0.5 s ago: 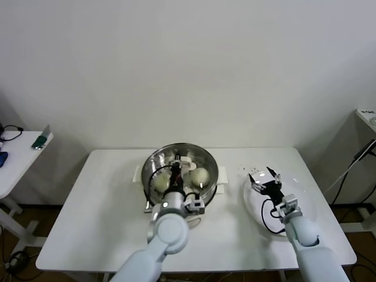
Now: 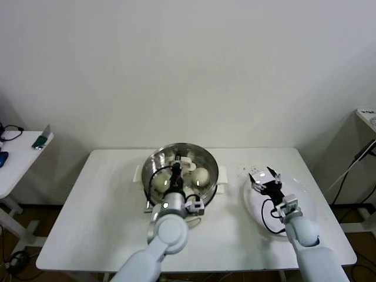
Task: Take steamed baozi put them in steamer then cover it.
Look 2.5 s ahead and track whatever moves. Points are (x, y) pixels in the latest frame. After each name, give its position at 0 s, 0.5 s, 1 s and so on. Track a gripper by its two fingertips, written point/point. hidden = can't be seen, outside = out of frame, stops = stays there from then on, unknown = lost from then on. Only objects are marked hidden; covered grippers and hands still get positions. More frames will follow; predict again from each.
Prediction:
robot's left gripper: (179, 152)/(179, 153) (176, 150)/(176, 157) (166, 149)/(171, 166) (147, 154)/(162, 171) (90, 167)/(118, 174) (68, 195)/(97, 194)
robot's right gripper: (268, 168)/(249, 175) (269, 168)/(250, 174) (271, 169)/(253, 175) (275, 169)/(256, 175) (278, 170)/(258, 175) (280, 173)/(260, 178)

